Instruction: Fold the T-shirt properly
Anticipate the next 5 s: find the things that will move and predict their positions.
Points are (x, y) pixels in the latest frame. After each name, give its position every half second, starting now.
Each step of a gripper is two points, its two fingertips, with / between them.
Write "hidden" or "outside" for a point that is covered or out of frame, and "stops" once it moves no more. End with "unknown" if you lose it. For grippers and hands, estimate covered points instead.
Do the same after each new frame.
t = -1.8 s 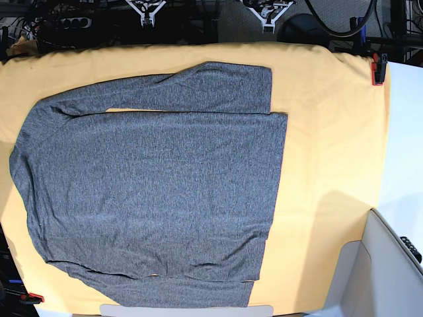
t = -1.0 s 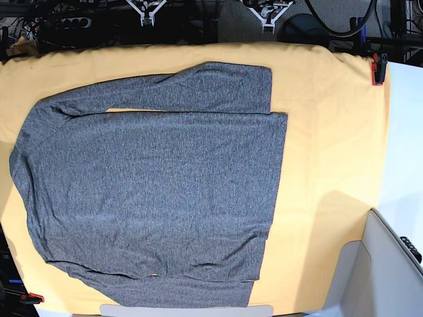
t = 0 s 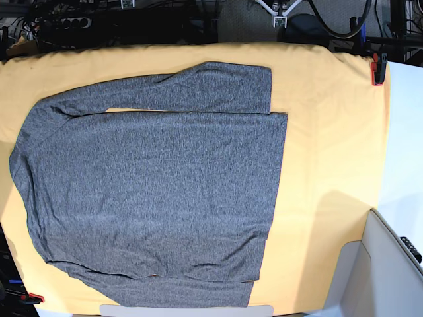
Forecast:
robot's left gripper: (270, 6)/(269, 6) (276, 14)/(275, 14) (281, 43)/(280, 42) (277, 89)/(276, 89) (251, 103)/(250, 103) (236, 83)/(231, 81) (281, 81)/(269, 76) (330, 97)/(320, 94) (283, 97)/(273, 94) (283, 98)/(274, 95) (277, 94)/(267, 90)
robot's right gripper: outside (103, 4)/(103, 4) (48, 47)/(48, 47) (40, 103)/(39, 103) (54, 125)/(53, 125) (42, 103)/(42, 103) (38, 75)/(29, 73) (56, 82)/(46, 83) (78, 78)/(68, 79) (80, 73)/(71, 72) (52, 87)/(48, 82)

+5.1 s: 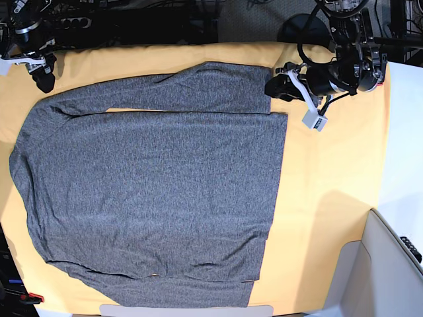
grey long-sleeved T-shirt: (153, 185) (153, 185) (153, 185) (153, 185) (153, 185) (153, 185) (152, 183) (150, 181) (150, 184) (151, 199) (151, 200)
robot's left gripper: (279, 92)/(268, 89) (279, 93)/(269, 89) (279, 92)/(269, 88) (279, 91)/(269, 88) (274, 95)/(266, 94) (258, 86)/(249, 84) (258, 82)/(257, 82) (265, 70)/(265, 70) (265, 79)/(264, 79) (254, 132)/(253, 132) (263, 137)/(262, 137)
robot's right gripper: (52, 91)/(48, 86) (62, 97)/(62, 90) (65, 104)/(66, 96) (71, 102)/(71, 101) (73, 103)/(73, 102) (73, 103)/(73, 102) (76, 100)/(76, 100) (60, 73)/(59, 73) (51, 91)/(50, 90) (66, 141)/(66, 140) (74, 137)/(73, 136)

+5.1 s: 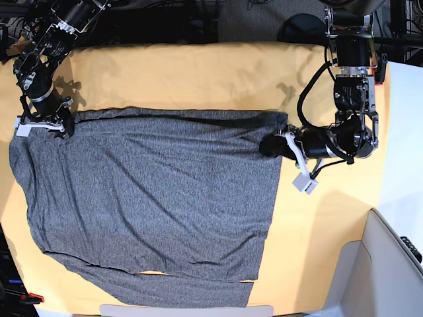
robot's left gripper: (264, 144)/(263, 144) (267, 137)/(266, 137) (273, 136)/(265, 133) (278, 131)/(269, 128) (277, 126)/(269, 123) (277, 124)/(269, 120) (288, 126)/(280, 124) (299, 118)/(292, 119) (292, 119)/(283, 120) (283, 118)/(274, 118) (279, 119)/(271, 119)
robot's right gripper: (73, 138)/(73, 137) (71, 136)/(71, 135) (76, 145)/(68, 134) (35, 136)/(29, 124) (25, 124)/(24, 111) (21, 137)/(21, 124) (29, 148)/(28, 136) (38, 146)/(37, 142) stops

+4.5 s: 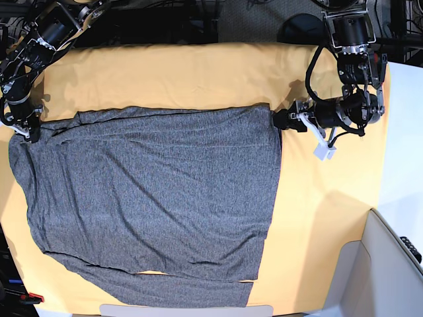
grey long-sleeved T-shirt: (151, 199) (151, 199) (151, 199) (151, 199) (151, 199) (151, 199) (151, 199) (151, 200) (151, 200) (152, 208) (153, 218)
robot's left gripper: (283, 118)/(274, 118) (279, 119)/(271, 119) (287, 120)/(276, 119) (284, 124)/(273, 123) (291, 137)/(281, 138) (286, 129)/(277, 130) (262, 117)/(252, 117) (257, 113)/(256, 113) (258, 115)/(257, 115) (262, 161)/(261, 161) (252, 175)/(251, 175)
robot's right gripper: (38, 144)/(38, 140) (38, 144)/(38, 140) (38, 141)/(38, 137) (38, 141)/(38, 137) (38, 141)/(38, 137) (38, 141)/(38, 137) (38, 141)/(38, 137) (38, 141)/(38, 137) (39, 136)/(39, 135) (46, 164)/(45, 164) (53, 189)/(53, 188)

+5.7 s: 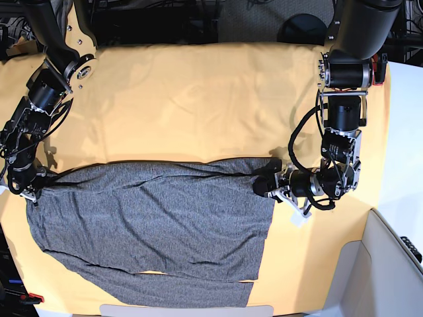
robot's left gripper: (256, 188)/(255, 188) (256, 194)/(256, 194) (261, 205)/(260, 206) (263, 202)/(260, 203) (269, 198)/(260, 202) (269, 195)/(260, 199) (274, 189)/(265, 193) (269, 187)/(260, 190) (270, 187)/(260, 190) (270, 187)/(260, 190) (276, 183)/(266, 186)
robot's right gripper: (40, 202)/(40, 201) (52, 213)/(51, 212) (50, 208)/(50, 208) (56, 203)/(56, 202) (46, 208)/(37, 195) (37, 225)/(24, 214) (14, 187)/(8, 173) (43, 178)/(38, 164) (39, 179)/(37, 174) (42, 183)/(40, 176) (43, 186)/(39, 176)

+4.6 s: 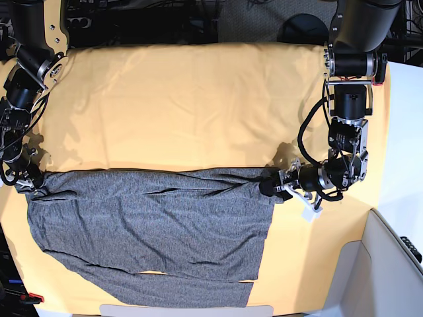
robot's left gripper: (270, 186)/(260, 190) (274, 183)/(265, 187) (274, 183)/(265, 187) (274, 183)/(265, 186) (273, 179)/(264, 182) (273, 179)/(264, 182) (273, 178)/(264, 182) (273, 178)/(264, 182) (273, 177)/(264, 181) (275, 177)/(265, 181) (280, 177)/(270, 180)
robot's right gripper: (43, 185)/(40, 175) (41, 185)/(37, 175) (48, 186)/(43, 176) (62, 180)/(55, 172) (56, 185)/(51, 176) (46, 185)/(41, 175) (47, 187)/(40, 174) (37, 188)/(32, 174) (44, 199)/(41, 185) (44, 186)/(43, 183) (46, 186)/(45, 184)

